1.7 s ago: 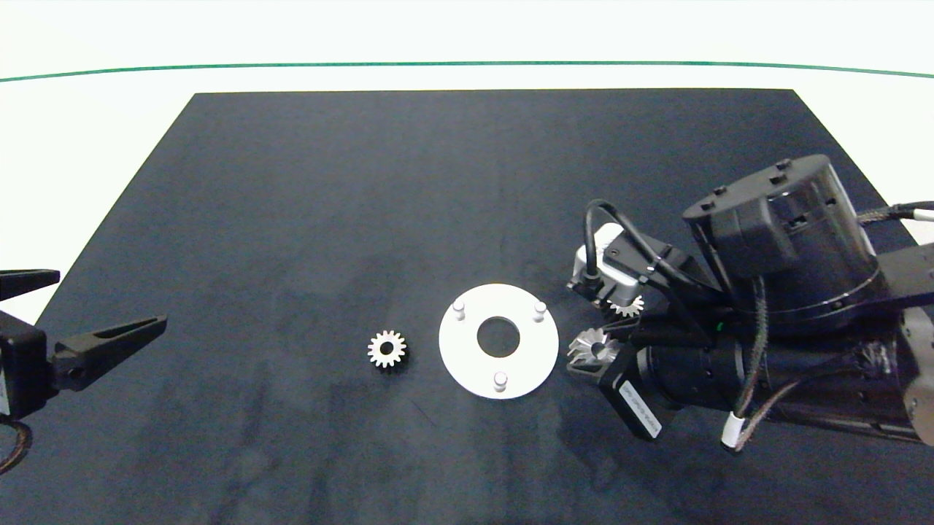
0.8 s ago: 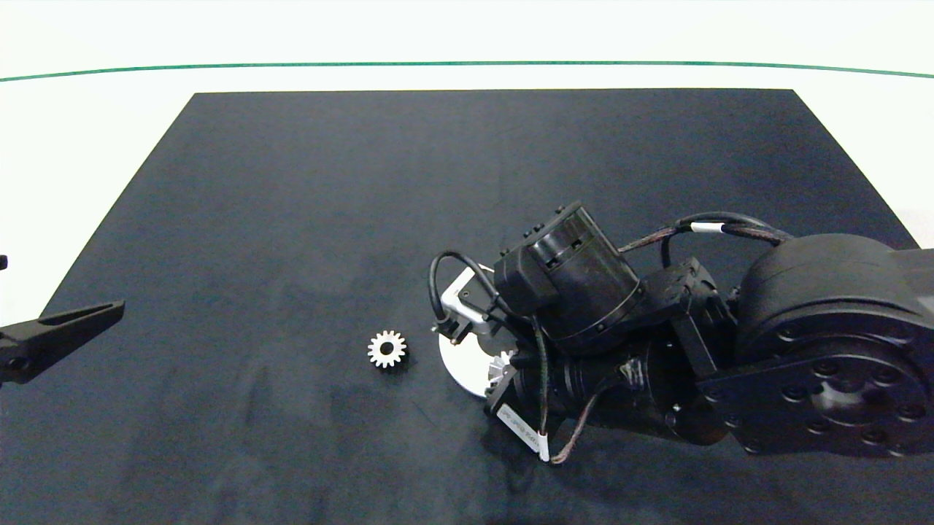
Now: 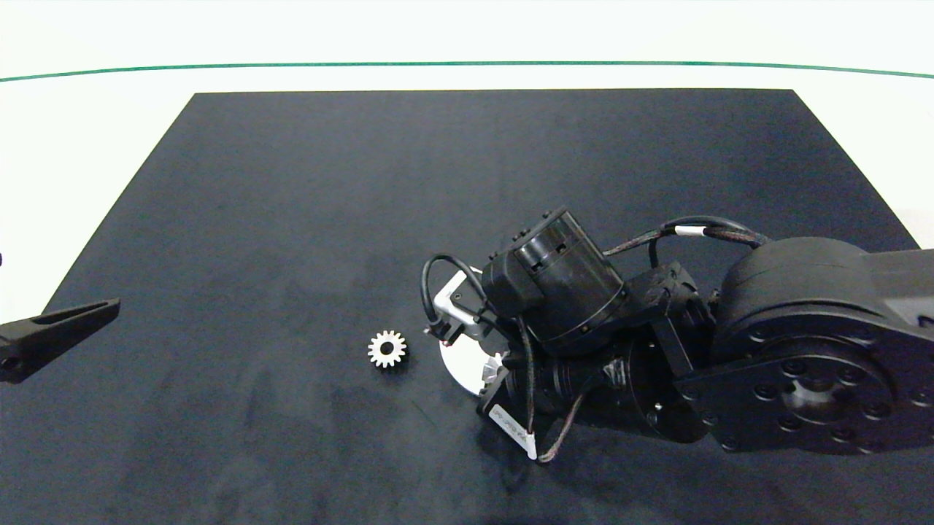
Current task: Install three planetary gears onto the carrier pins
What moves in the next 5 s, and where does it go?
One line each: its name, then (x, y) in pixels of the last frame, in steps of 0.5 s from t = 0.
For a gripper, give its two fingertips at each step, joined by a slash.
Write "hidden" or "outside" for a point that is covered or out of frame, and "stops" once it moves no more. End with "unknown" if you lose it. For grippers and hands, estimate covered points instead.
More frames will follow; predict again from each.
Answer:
robot's right gripper: (485, 387)/(507, 357) (469, 411)/(524, 334) (500, 382)/(559, 308) (690, 367)/(760, 310) (665, 342)/(736, 300) (613, 321)/(679, 289) (588, 321)/(651, 288) (589, 313)/(644, 285) (593, 311)/(639, 288) (598, 309)/(634, 291) (603, 306)/(629, 293)

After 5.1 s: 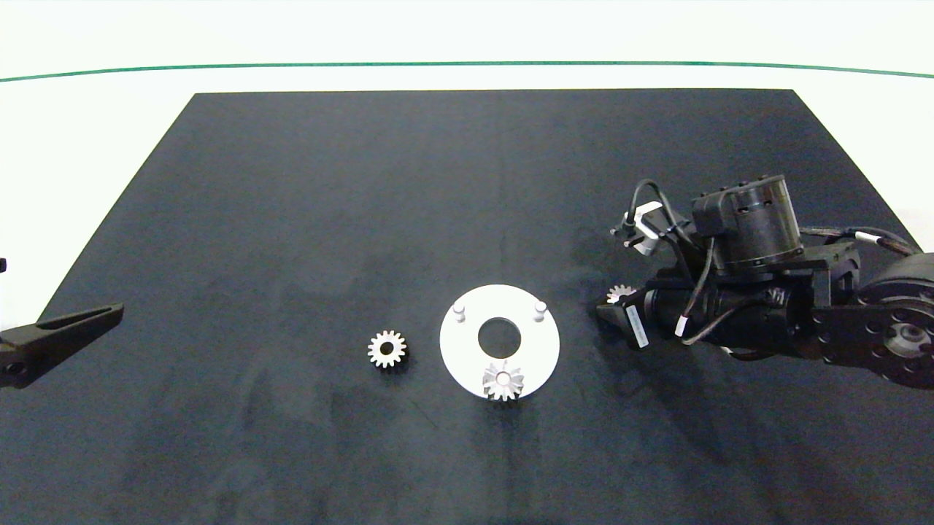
small silver gear: (623, 303) (623, 303) (623, 303) (623, 303) (625, 303) (612, 298) (574, 300) (534, 303) (535, 301) (538, 298) (542, 297)
robot's right gripper: (604, 305)/(627, 293) (609, 303)/(623, 296) (613, 302)/(618, 299) (616, 301)/(616, 301) (617, 299)/(617, 299) (606, 296)/(606, 296) (541, 304)/(541, 304) (525, 301)/(525, 301) (536, 292)/(536, 292) stops

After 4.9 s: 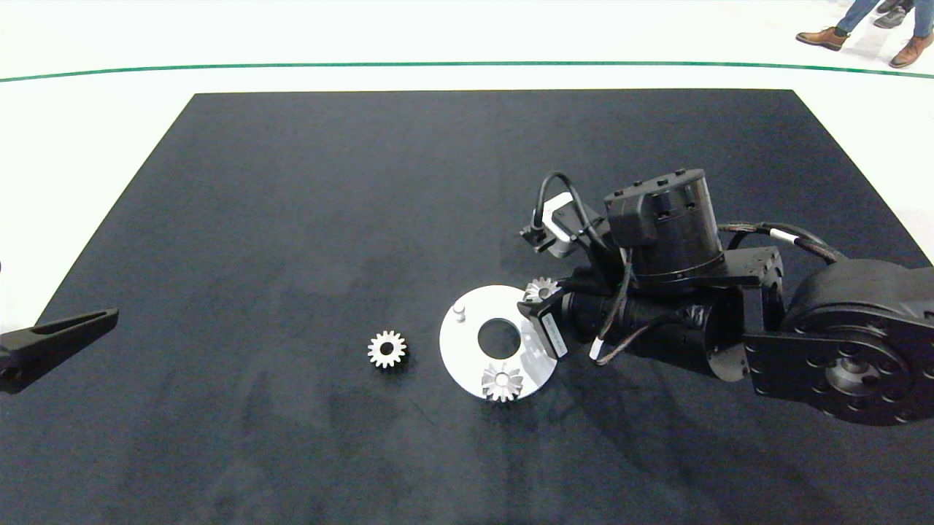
small silver gear: (541, 296) (542, 303) (542, 309) stops
robot's left gripper: outside/(112, 312) outside/(110, 311) outside/(110, 313) outside/(110, 314) outside/(110, 313) (32, 316)/(140, 373) (142, 353)/(223, 419) (232, 340)/(305, 405) (270, 335)/(339, 395) (299, 331)/(366, 386) (325, 328)/(388, 378)
robot's right gripper: (536, 297)/(536, 297) (536, 300)/(536, 300) (539, 306)/(539, 306) (506, 326)/(569, 282) (510, 317)/(574, 274) (700, 264)/(786, 225) (842, 288)/outside (837, 297)/outside (843, 377)/outside (892, 474)/outside outside

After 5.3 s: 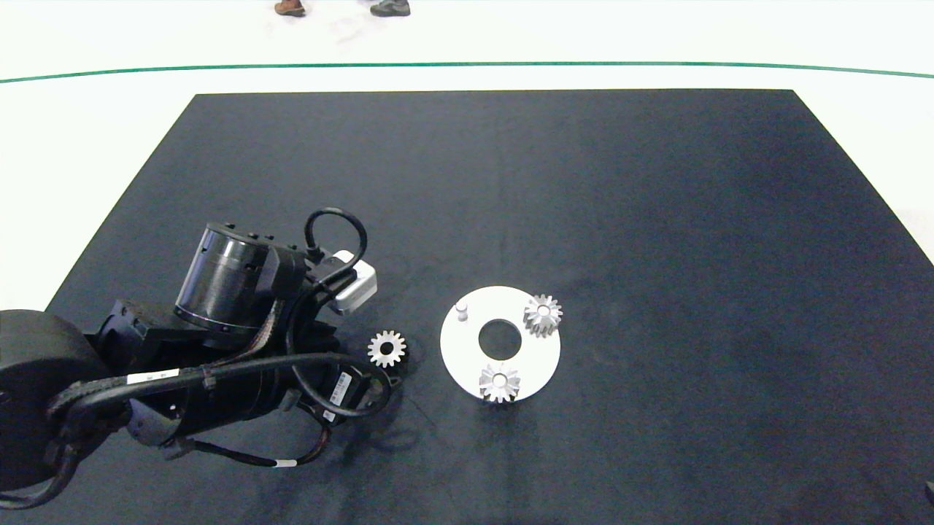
small silver gear: (387, 350) (387, 350) (387, 350) (386, 349) (388, 346) (392, 344) (393, 344) (392, 345) (388, 344) (380, 339) (380, 319)
robot's left gripper: (329, 330)/(391, 379) (338, 326)/(393, 367) (345, 332)/(390, 365) (352, 337)/(388, 362) (370, 340)/(396, 358) (382, 342)/(399, 353) (387, 347)/(393, 351) (389, 350)/(389, 350) (388, 351)/(388, 351) (378, 343)/(378, 343) (366, 306)/(366, 306)

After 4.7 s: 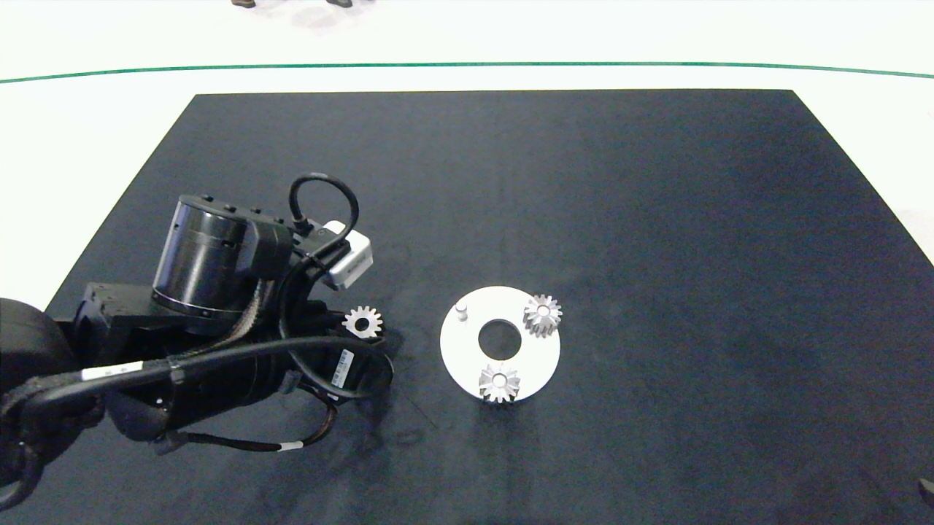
small silver gear: (363, 325) (394, 313) (425, 301) (455, 290) (465, 295) (464, 303) (457, 306) stops
robot's left gripper: (359, 328)/(359, 328) (388, 291)/(388, 291) (435, 302)/(435, 302) (453, 292)/(453, 292) (462, 298)/(462, 298) (460, 302)/(460, 302) (449, 300)/(449, 300) (418, 278)/(484, 326) (408, 269)/(478, 320) (227, 230)/(318, 280) outside
robot's right gripper: (930, 483)/outside outside outside outside outside outside outside outside outside outside outside

